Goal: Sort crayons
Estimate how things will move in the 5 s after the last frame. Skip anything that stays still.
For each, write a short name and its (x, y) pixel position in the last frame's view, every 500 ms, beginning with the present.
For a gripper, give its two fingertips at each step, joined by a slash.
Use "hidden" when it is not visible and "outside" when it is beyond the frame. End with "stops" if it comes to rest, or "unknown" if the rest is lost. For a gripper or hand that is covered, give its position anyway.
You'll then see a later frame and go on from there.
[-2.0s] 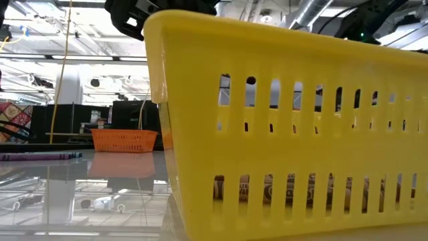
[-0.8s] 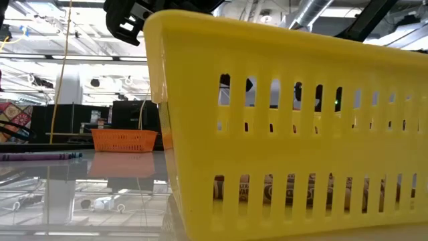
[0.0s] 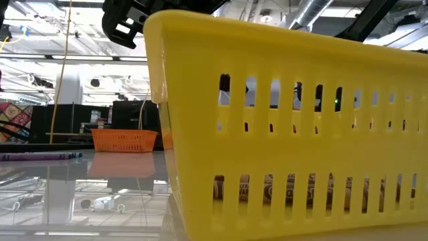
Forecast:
left gripper: (241, 94)/(249, 88) (238, 96)/(246, 90) (236, 96)/(244, 90) (236, 97)/(244, 91) (235, 97)/(243, 91) (234, 98)/(242, 92) (241, 93)/(249, 86) (252, 85)/(259, 80) (243, 94)/(255, 88) (155, 124)/(171, 120) (80, 124)/(90, 121)
right gripper: (296, 104)/(300, 90) (314, 104)/(318, 92) (332, 104)/(339, 93) (355, 105)/(362, 96) (380, 109)/(388, 101) (406, 113)/(415, 106) outside outside outside outside outside

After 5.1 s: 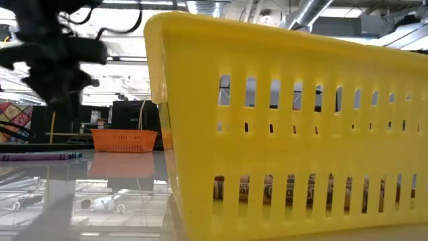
teal crayon: (52, 155) (52, 155) (53, 155) (54, 155) (69, 154) (90, 151) (123, 139) hidden hidden hidden hidden
left gripper: (66, 122)/(76, 120) (40, 145)/(53, 144) (42, 153)/(51, 151) (49, 155)/(57, 153) (71, 156)/(75, 153) (94, 153)/(97, 150) (124, 140)/(127, 137) (161, 115)/(164, 112) (192, 70)/(195, 67) (209, 41)/(212, 38) (212, 37)/(215, 34)
right gripper: outside outside outside outside (391, 100)/(406, 99) (354, 88)/(370, 86) (305, 77)/(319, 74) (263, 70)/(275, 65) (229, 60)/(239, 54) (211, 50)/(219, 44) (207, 45)/(213, 40)

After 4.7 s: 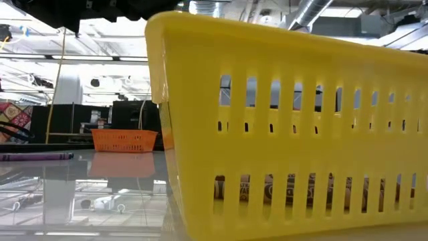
left gripper: (213, 37)/(215, 34) (212, 37)/(214, 33) (208, 38)/(213, 33) (194, 48)/(204, 39) (154, 78)/(170, 71) (154, 92)/(169, 85) (155, 96)/(170, 89) (106, 111)/(126, 106) (45, 130)/(71, 127) (30, 137)/(47, 132) (15, 145)/(24, 137)
right gripper: (206, 47)/(214, 40) (208, 44)/(213, 40) (212, 43)/(215, 40) (234, 48)/(237, 45) (315, 67)/(319, 63) (383, 92)/(387, 89) outside outside outside outside outside

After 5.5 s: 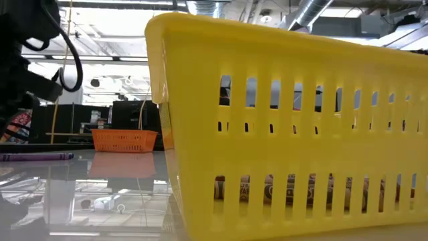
purple crayon: (27, 155) (29, 153) (31, 151) (48, 140) (92, 118) (125, 108) (126, 112) (128, 110) (129, 115) (127, 121) (125, 126)
left gripper: (0, 153)/(0, 142) (11, 153)/(13, 145) (22, 153)/(25, 147) (45, 144)/(49, 140) (89, 121)/(93, 118) (122, 112)/(125, 109) (122, 117)/(126, 113) (124, 114)/(128, 111) (122, 119)/(126, 116) (118, 125)/(122, 122) (117, 126)/(121, 123)

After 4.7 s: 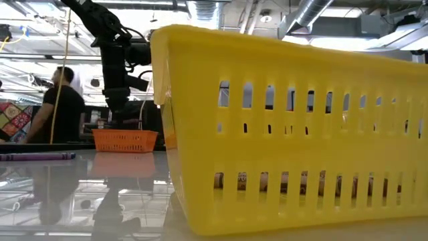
purple crayon: (125, 122) (125, 129) (124, 137) (124, 147) stops
left gripper: (117, 125)/(121, 123) (118, 126)/(122, 124) (118, 127)/(122, 125) (124, 120)/(128, 117) (130, 80)/(134, 77) (128, 73)/(137, 56) (124, 67)/(137, 41) (118, 64)/(130, 33) (113, 62)/(126, 29) stops
right gripper: outside outside outside outside outside outside (337, 84)/(349, 80) (318, 102)/(329, 96) (304, 112)/(315, 106) (298, 112)/(309, 106) (291, 112)/(303, 106)

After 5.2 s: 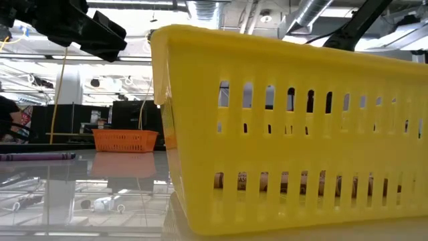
left gripper: (112, 62)/(126, 33) (121, 43)/(128, 22) (131, 25)/(134, 11) (148, 17)/(151, 5) (160, 16)/(163, 5) (171, 15)/(175, 4) (173, 14)/(176, 3) (174, 12)/(177, 3) (175, 11)/(179, 2) (171, 11)/(175, 2) (167, 10)/(171, 1)
right gripper: (289, 112)/(301, 106) (286, 89)/(298, 83) (274, 57)/(285, 56) (234, 5)/(242, 19) outside outside outside outside outside outside (218, 8)/(224, 2)

